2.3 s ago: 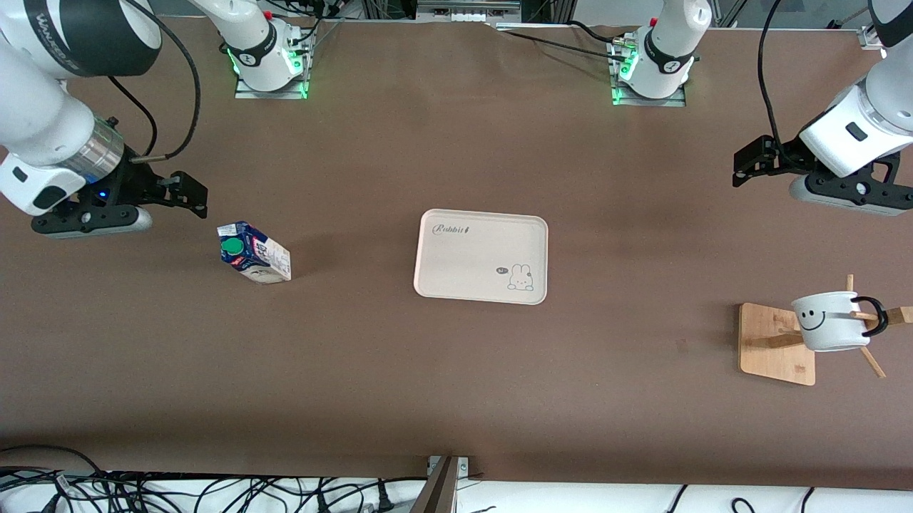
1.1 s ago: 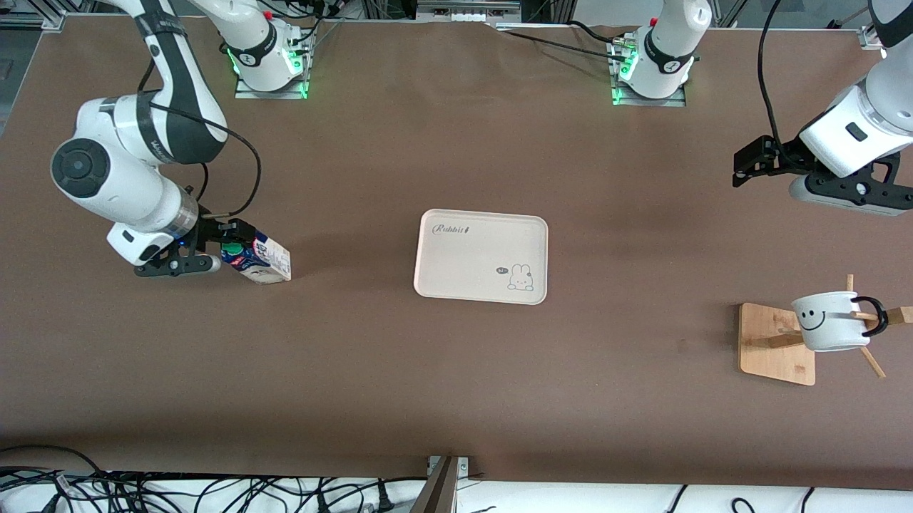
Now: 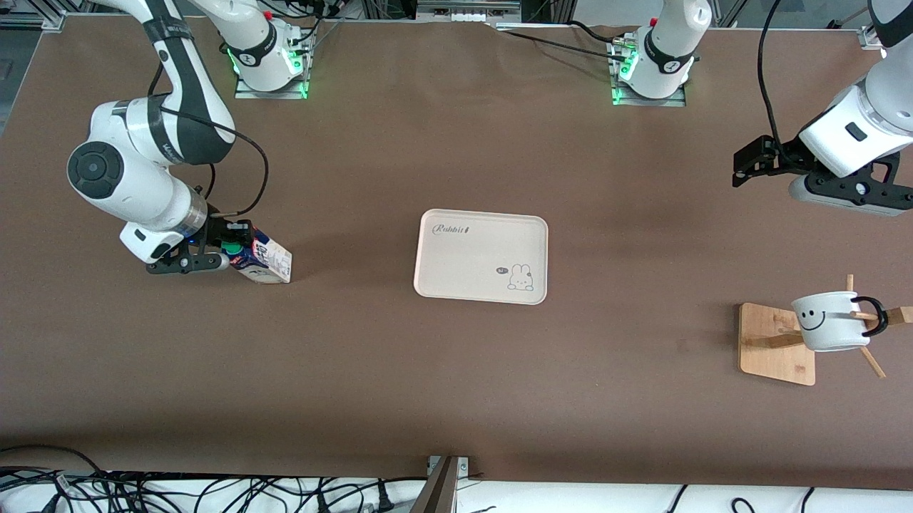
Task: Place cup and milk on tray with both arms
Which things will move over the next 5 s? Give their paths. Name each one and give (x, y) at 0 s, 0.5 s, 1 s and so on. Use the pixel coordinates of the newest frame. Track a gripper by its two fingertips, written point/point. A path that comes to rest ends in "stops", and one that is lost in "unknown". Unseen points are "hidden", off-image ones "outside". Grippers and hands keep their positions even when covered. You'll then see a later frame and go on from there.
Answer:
blue and white milk carton: (257, 254) (317, 243) (412, 225) (433, 228) (439, 234) stops
robot's left gripper: (736, 182)/(793, 192) (736, 182)/(792, 192) (736, 182)/(792, 192) (736, 182)/(792, 192) (736, 182)/(792, 192) (736, 182)/(792, 192) (735, 182)/(792, 192) (735, 182)/(791, 192) (735, 182)/(791, 192) (735, 182)/(791, 192) (730, 206)/(786, 216)
robot's right gripper: (225, 245)/(247, 244) (275, 232)/(300, 229) (390, 202)/(414, 201) (418, 214)/(441, 214) (421, 222)/(445, 222) (410, 227)/(453, 228) (321, 222)/(371, 226) (195, 193)/(250, 191) (117, 158)/(171, 153) (104, 166)/(158, 163) (102, 168)/(157, 165)

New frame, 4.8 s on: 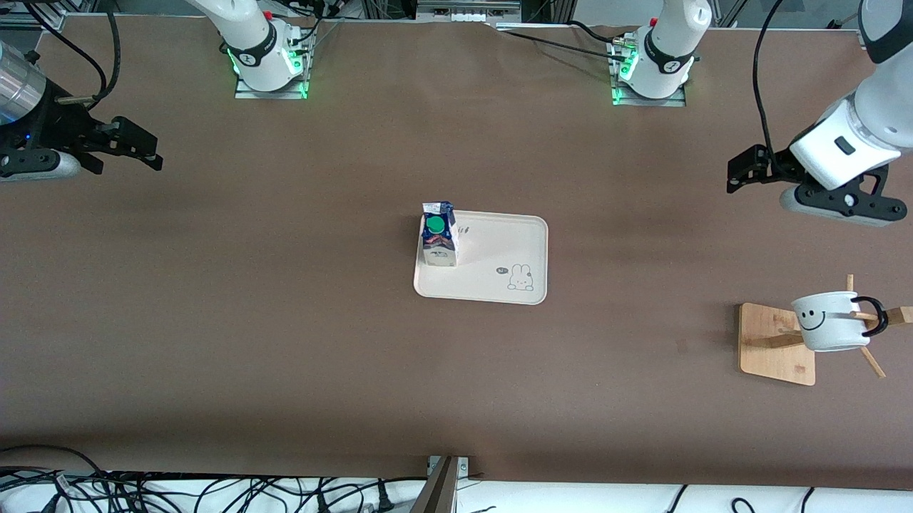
robot's left gripper: (731, 189)/(786, 199) (730, 223)/(784, 232) (741, 240)/(795, 246) (767, 283)/(818, 279) (771, 270)/(804, 259) (786, 276)/(814, 264) (786, 282)/(807, 273) (794, 297)/(812, 293) (800, 303)/(819, 299) (799, 306)/(813, 303) (809, 309)/(816, 308)

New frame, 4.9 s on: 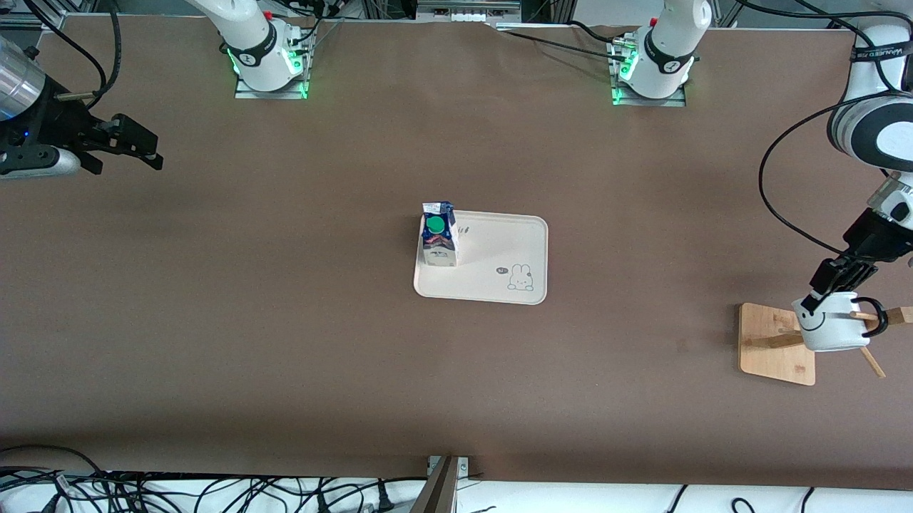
white smiley mug: (836, 321) (836, 322) (832, 321) (806, 317) (783, 304) (760, 294) (706, 286) (629, 289) (578, 285) (559, 276) hidden
robot's left gripper: (807, 308)/(817, 307) (809, 309)/(813, 309) (806, 307)/(809, 307) (779, 299)/(783, 300) (755, 280)/(759, 281) (750, 269)/(754, 271) (687, 257)/(691, 259) (594, 261)/(599, 263) (572, 263)/(576, 264) (531, 243)/(535, 244) (506, 234)/(510, 235)

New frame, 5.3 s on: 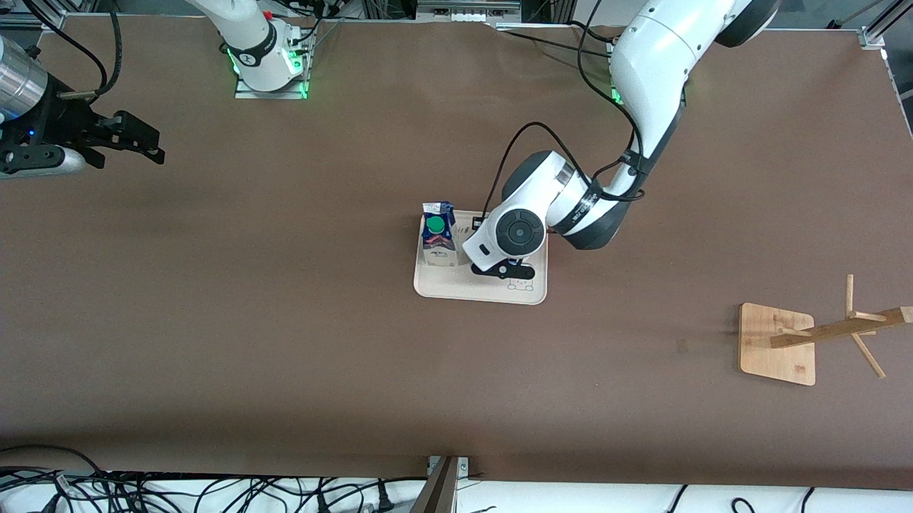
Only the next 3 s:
robot's left gripper: (499, 222)/(502, 222) (504, 221)/(511, 222) (495, 227)/(528, 228) (514, 219)/(557, 220) (611, 232)/(663, 238) (701, 199)/(759, 208) (758, 181)/(815, 186)

